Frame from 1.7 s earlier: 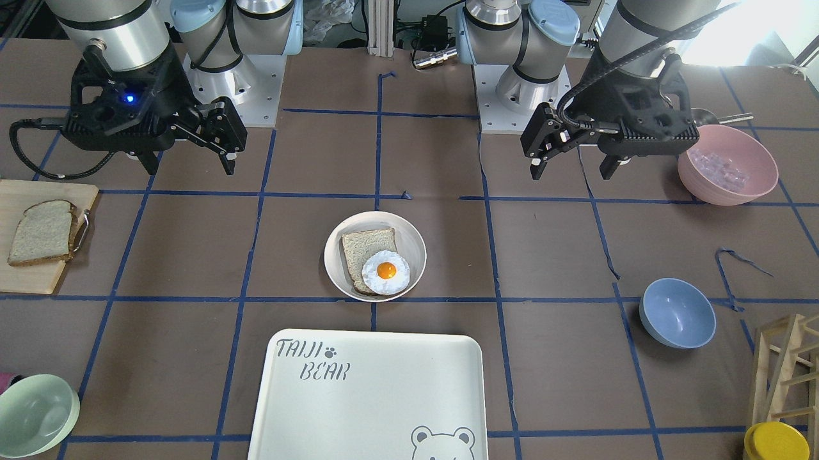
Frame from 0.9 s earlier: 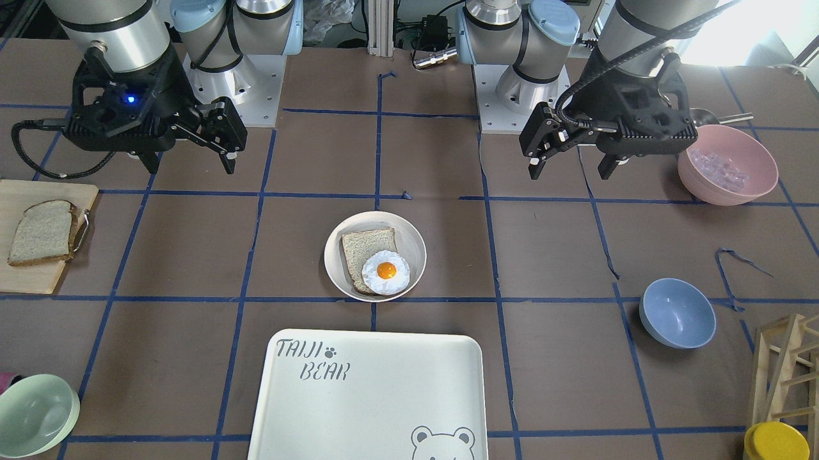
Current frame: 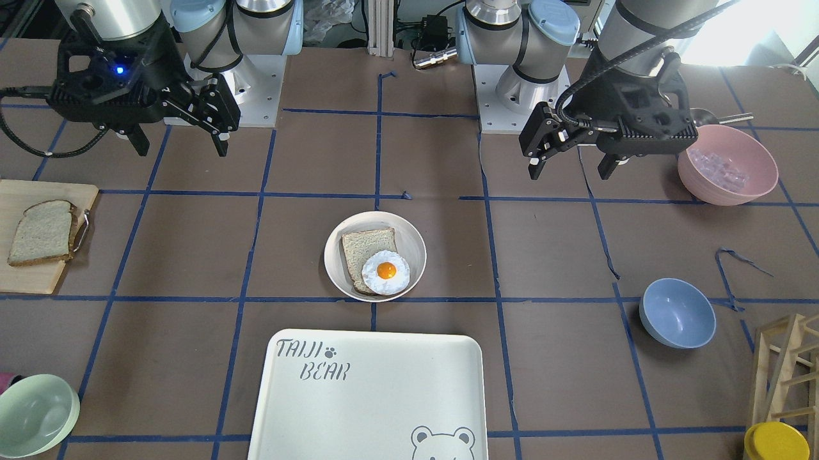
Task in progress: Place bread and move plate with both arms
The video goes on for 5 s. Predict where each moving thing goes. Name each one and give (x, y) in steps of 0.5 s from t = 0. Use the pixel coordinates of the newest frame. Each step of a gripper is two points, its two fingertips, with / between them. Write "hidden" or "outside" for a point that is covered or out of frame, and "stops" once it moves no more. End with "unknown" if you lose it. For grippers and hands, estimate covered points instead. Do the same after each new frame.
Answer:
robot's right gripper: (221, 153)/(150, 152) (225, 144)/(155, 143) (214, 149)/(144, 147) (118, 167)/(53, 162) (39, 184)/outside (13, 204)/outside (26, 230)/outside (45, 232)/(12, 241) (41, 234)/(21, 240) (28, 236)/(27, 237) (9, 230)/(7, 231)

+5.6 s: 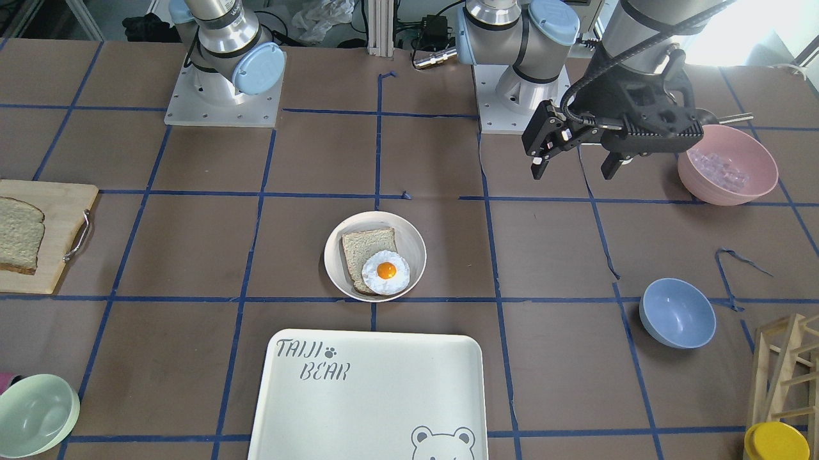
bread slice with brown crust: (10, 235) (132, 241) (249, 244) (355, 240) (379, 246) (380, 250) stops
robot's left gripper: (601, 174)/(537, 174) (602, 174)/(537, 174) (602, 174)/(538, 174) (603, 174)/(538, 174) (602, 175)/(538, 175) (602, 175)/(538, 175) (599, 179)/(536, 180) (580, 198)/(523, 203) (513, 229)/(465, 242) (462, 229)/(422, 243) (446, 229)/(410, 241)
robot's right gripper: outside (57, 239)/(56, 239) (241, 238)/(240, 239) (349, 237)/(348, 238) (356, 244)/(355, 245) (357, 249)/(355, 250) (357, 249)/(332, 264) (313, 214)/(252, 234) (259, 133)/(184, 143) (244, 130)/(170, 136) (225, 136)/(152, 138)

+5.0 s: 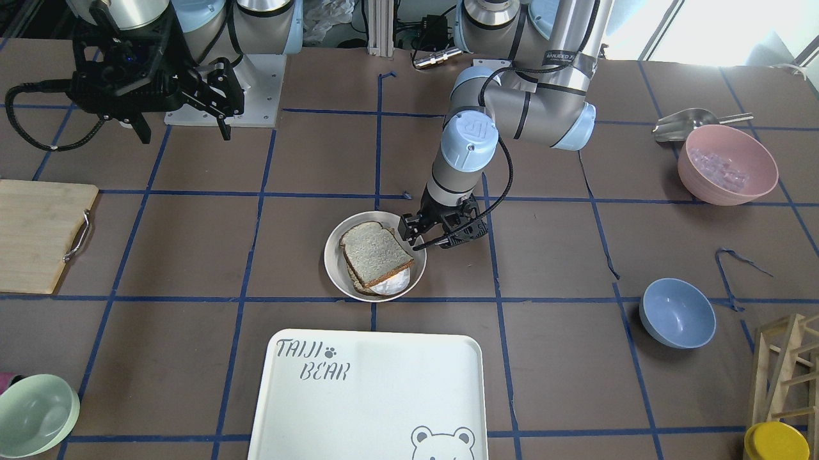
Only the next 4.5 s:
bread slice with brown crust: (376, 254) (382, 253) (384, 289) (386, 325) (386, 358) (381, 383) (377, 402) stops
round white plate: (375, 256) (380, 256) (382, 293) (383, 331) (383, 365) (378, 388) (375, 406) stops
pale bread slice: (371, 258) (376, 258) (377, 297) (378, 336) (378, 372) (374, 396) (371, 414) stops
fried egg: (385, 272) (391, 273) (395, 313) (399, 354) (401, 391) (396, 414) (393, 432) stops
robot's left gripper: (445, 230)/(410, 242) (428, 241)/(422, 243) (426, 250)/(423, 251) (433, 284)/(431, 284) (435, 347)/(433, 348) (430, 374)/(428, 374) (441, 366)/(423, 374) (484, 257)/(434, 272) (530, 153)/(471, 152) (546, 126)/(483, 117)
robot's right gripper: (225, 136)/(152, 138) (224, 135)/(151, 138) (223, 136)/(150, 138) (222, 136)/(149, 138) (222, 136)/(149, 138) (221, 137)/(148, 139) (221, 137)/(148, 140) (218, 140)/(145, 143) (217, 144)/(143, 146) (218, 151)/(147, 154)

